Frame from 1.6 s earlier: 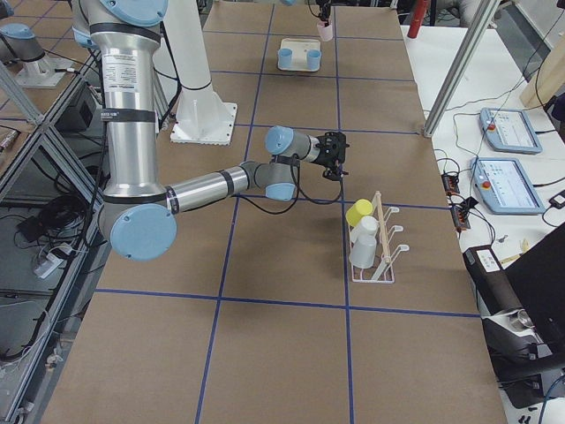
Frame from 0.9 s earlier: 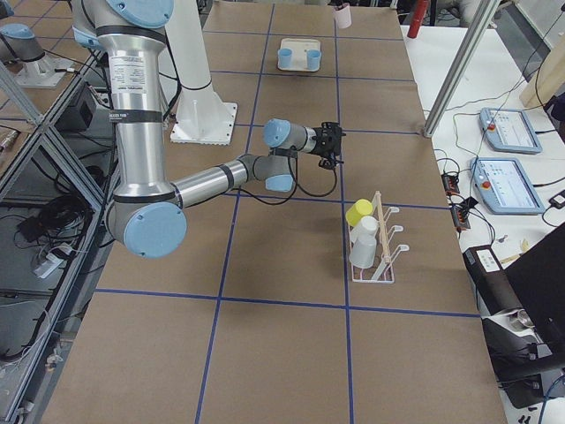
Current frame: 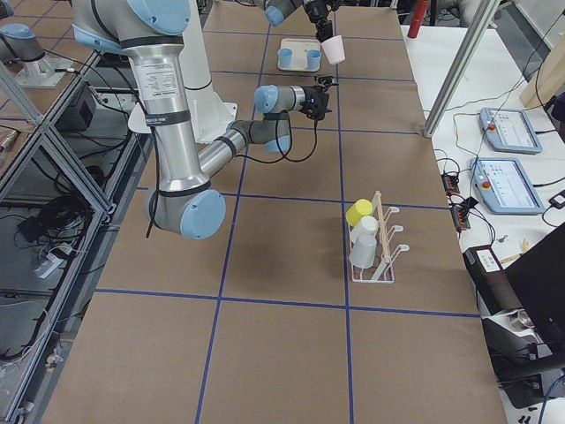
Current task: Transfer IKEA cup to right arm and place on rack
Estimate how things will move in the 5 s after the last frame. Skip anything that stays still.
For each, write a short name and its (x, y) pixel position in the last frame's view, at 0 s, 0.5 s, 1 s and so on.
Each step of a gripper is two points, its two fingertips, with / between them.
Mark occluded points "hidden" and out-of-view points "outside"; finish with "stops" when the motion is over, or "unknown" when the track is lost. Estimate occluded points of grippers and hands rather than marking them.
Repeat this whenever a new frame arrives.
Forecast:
pale pink cup: (333, 49) (331, 48) (330, 47) (328, 46) (324, 48) (320, 49) (316, 49) (314, 49) (313, 50) (313, 53) (338, 71)
robot's left gripper: (331, 53)/(331, 53) (329, 56)/(329, 55) (326, 56)/(326, 55) (325, 55)/(325, 54) (322, 57)/(322, 56) (318, 58)/(319, 57) (313, 58)/(313, 58) (311, 58)/(311, 57) (311, 59)/(311, 58) (309, 65)/(315, 48) (318, 64)/(322, 47)
robot's right gripper: (337, 84)/(331, 108) (335, 60)/(326, 82) (331, 49)/(321, 70) (331, 47)/(320, 67) (331, 45)/(321, 66) (331, 45)/(320, 65) (330, 44)/(319, 65) (328, 45)/(318, 64) (327, 49)/(320, 64) (325, 50)/(319, 65) (342, 63)/(340, 81)

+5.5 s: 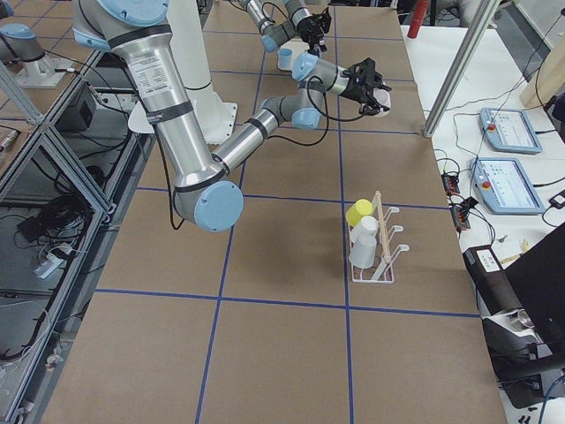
pale pink cup: (379, 101) (385, 134) (392, 167) (398, 197) (398, 201) (398, 205) (396, 210) (394, 215) (392, 219) stops
robot's left gripper: (322, 67)/(325, 52) (322, 67)/(325, 53) (322, 69)/(325, 55) (322, 70)/(326, 56) (322, 70)/(326, 57) (323, 71)/(326, 57) (323, 70)/(326, 57) (336, 64)/(335, 57) (346, 39)/(340, 45) (326, 32)/(319, 39) (304, 30)/(298, 37)
robot's right gripper: (390, 92)/(389, 110) (426, 142)/(425, 156) (419, 176)/(419, 189) (412, 187)/(412, 201) (413, 191)/(413, 205) (411, 195)/(411, 209) (408, 197)/(408, 211) (403, 184)/(402, 205) (396, 160)/(395, 182) (384, 153)/(383, 174) (370, 148)/(370, 170)

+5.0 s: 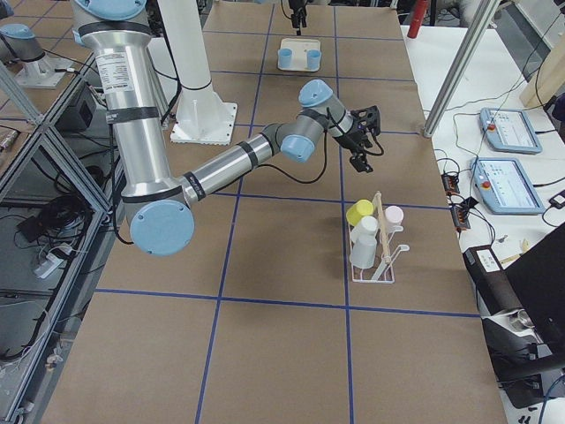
light blue cup: (284, 58) (284, 58) (284, 58) (284, 58) (286, 55) (298, 41) (320, 49) (318, 44) (316, 39) (309, 40) (303, 41)
robot's left gripper: (305, 29)/(299, 36) (290, 46)/(286, 53) (288, 48)/(284, 55) (286, 48)/(283, 56) (282, 53)/(282, 54) (297, 38)/(297, 38) (321, 50)/(321, 50) (323, 52)/(323, 51) (312, 45)/(312, 44) (303, 47)/(303, 46) (298, 48)/(299, 48)
robot's right gripper: (371, 148)/(371, 171) (363, 146)/(363, 169) (361, 148)/(361, 170) (359, 148)/(359, 170) (357, 148)/(357, 170) (346, 135)/(345, 157) (326, 97)/(322, 119) (311, 59)/(303, 82) (305, 46)/(296, 69) (301, 43)/(292, 65) (301, 41)/(292, 63)

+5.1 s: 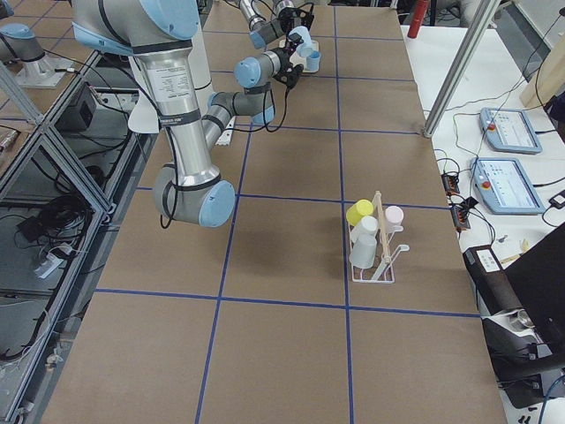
light blue cup: (301, 42) (300, 42) (298, 43) (297, 44) (299, 48) (313, 63) (326, 78) (347, 99) (389, 137) (408, 166) (407, 188)
robot's left gripper: (298, 49)/(298, 48) (296, 49)/(296, 49) (295, 50)/(295, 50) (294, 51)/(295, 50) (292, 56)/(297, 43) (292, 58)/(299, 39) (303, 58)/(309, 40) (309, 59)/(314, 43) stops
robot's right gripper: (302, 41)/(292, 62) (305, 41)/(295, 62) (306, 41)/(295, 61) (306, 43)/(297, 60) (306, 46)/(298, 60) (308, 45)/(301, 60) (320, 61)/(316, 77) (354, 88)/(352, 106) (397, 118)/(395, 135) (424, 175)/(421, 190) (408, 201)/(406, 216)

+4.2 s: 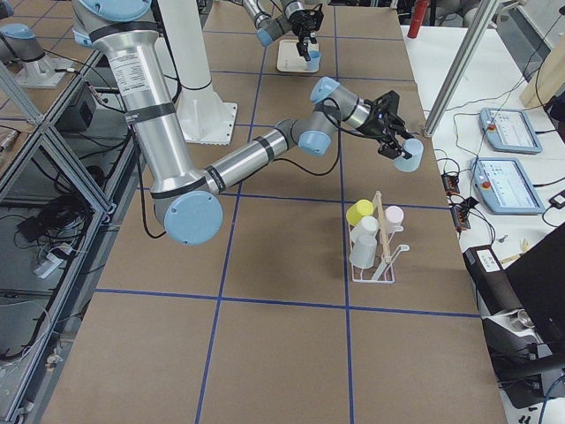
light blue cup: (409, 155) (408, 177) (407, 199) (406, 219) (405, 221) (404, 223) (403, 226) (401, 228) (399, 231) (398, 235) (397, 237)
robot's right gripper: (414, 144)/(412, 160) (418, 191)/(416, 206) (407, 204)/(404, 219) (413, 206)/(410, 221) (412, 210)/(409, 226) (411, 213)/(408, 228) (410, 211)/(406, 227) (407, 215)/(404, 230) (404, 217)/(400, 232) (403, 209)/(399, 230) (405, 188)/(402, 211)

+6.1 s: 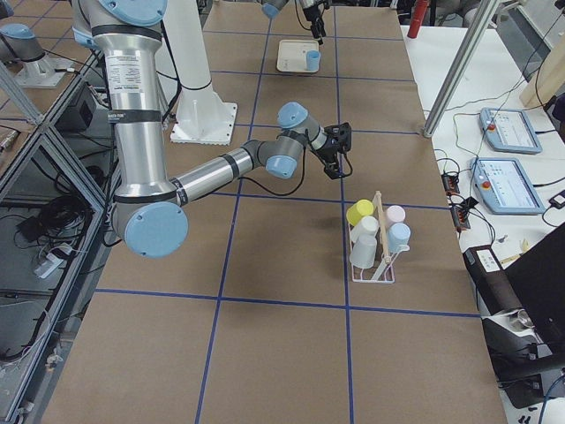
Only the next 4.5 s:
light blue cup: (313, 60) (313, 60) (313, 60) (313, 55) (313, 49) (314, 52) (316, 60) (315, 57) (312, 47) (310, 39)
robot's left gripper: (325, 37)/(321, 45) (322, 41)/(320, 49) (316, 49)/(314, 56) (312, 56)/(311, 59) (311, 52)/(311, 52) (322, 45)/(322, 45) (318, 62)/(318, 62) (321, 62)/(321, 62) (315, 50)/(315, 49) (306, 50)/(307, 49)
robot's right gripper: (344, 154)/(343, 176) (338, 153)/(338, 175) (336, 155)/(336, 177) (333, 159)/(333, 181) (331, 155)/(331, 178) (323, 129)/(323, 152) (311, 89)/(309, 112) (307, 52)/(301, 76) (308, 43)/(300, 66) (308, 43)/(300, 65)

